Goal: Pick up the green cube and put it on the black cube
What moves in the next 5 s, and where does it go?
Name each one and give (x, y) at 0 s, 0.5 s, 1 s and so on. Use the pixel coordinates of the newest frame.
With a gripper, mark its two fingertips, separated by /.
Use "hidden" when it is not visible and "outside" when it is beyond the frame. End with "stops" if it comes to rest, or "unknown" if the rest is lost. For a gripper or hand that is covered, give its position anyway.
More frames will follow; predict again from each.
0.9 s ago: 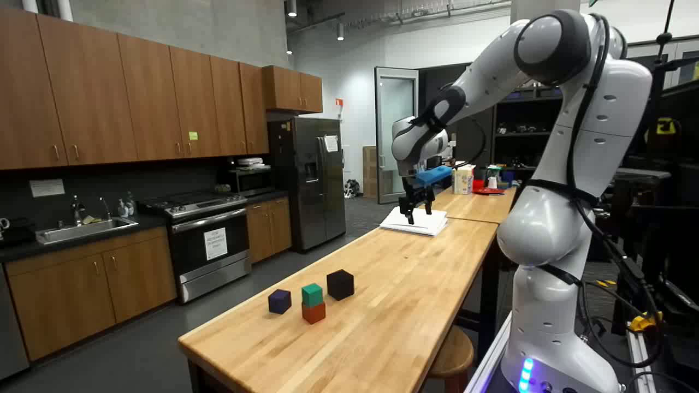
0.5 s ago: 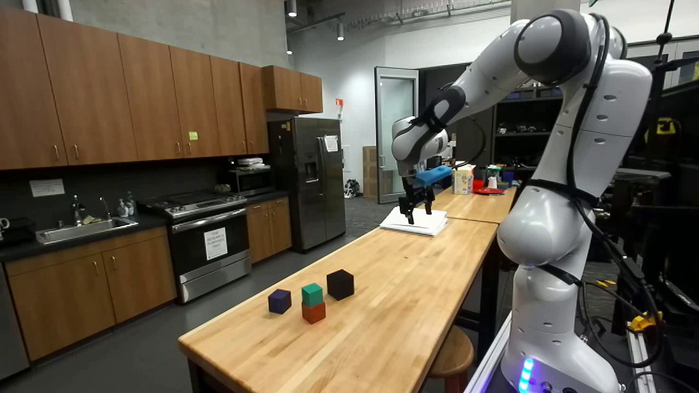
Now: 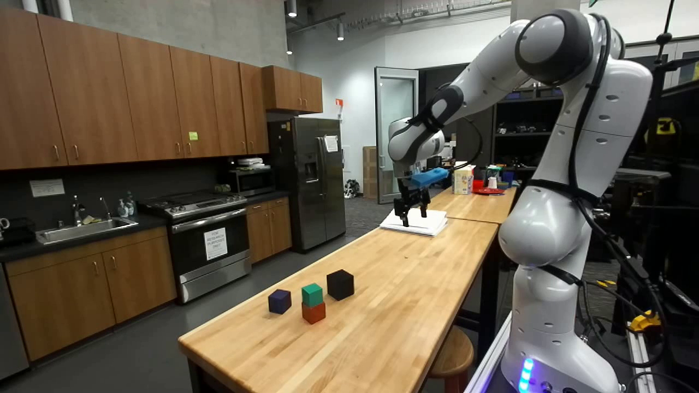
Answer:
green cube: (312, 295) (312, 295) (312, 295) (312, 295) (312, 295) (312, 295) (312, 295) (313, 294) (311, 288) (313, 269) (322, 256)
gripper: (424, 218)/(408, 227) (404, 231)/(386, 239) (384, 247)/(363, 256) (366, 260)/(343, 269) (348, 275)/(322, 284) (332, 280)/(307, 289) (328, 283)/(305, 293) (324, 293)/(310, 301) (319, 290)/(308, 296) (320, 271)/(309, 276) (330, 258)/(319, 262)

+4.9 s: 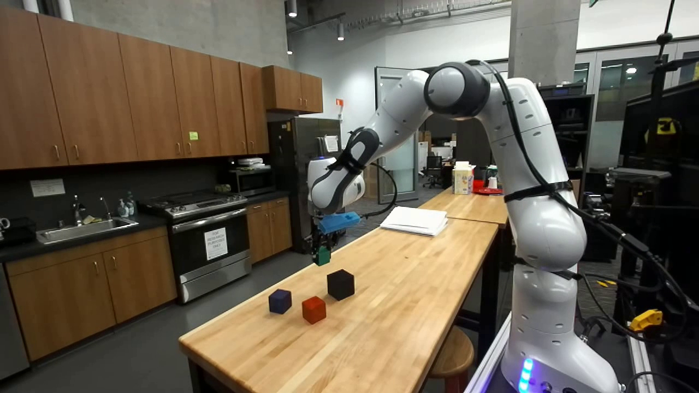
green cube: (321, 255) (328, 260) (334, 264) (340, 268) stops
gripper: (328, 258)/(317, 262) (338, 261)/(328, 266) (344, 265)/(333, 270) (347, 269)/(337, 274) (346, 270)/(336, 275) (352, 271)/(336, 278) (356, 261)/(337, 270) (359, 251)/(339, 260) (361, 237)/(342, 246) (370, 225)/(352, 234) (383, 212)/(366, 221)

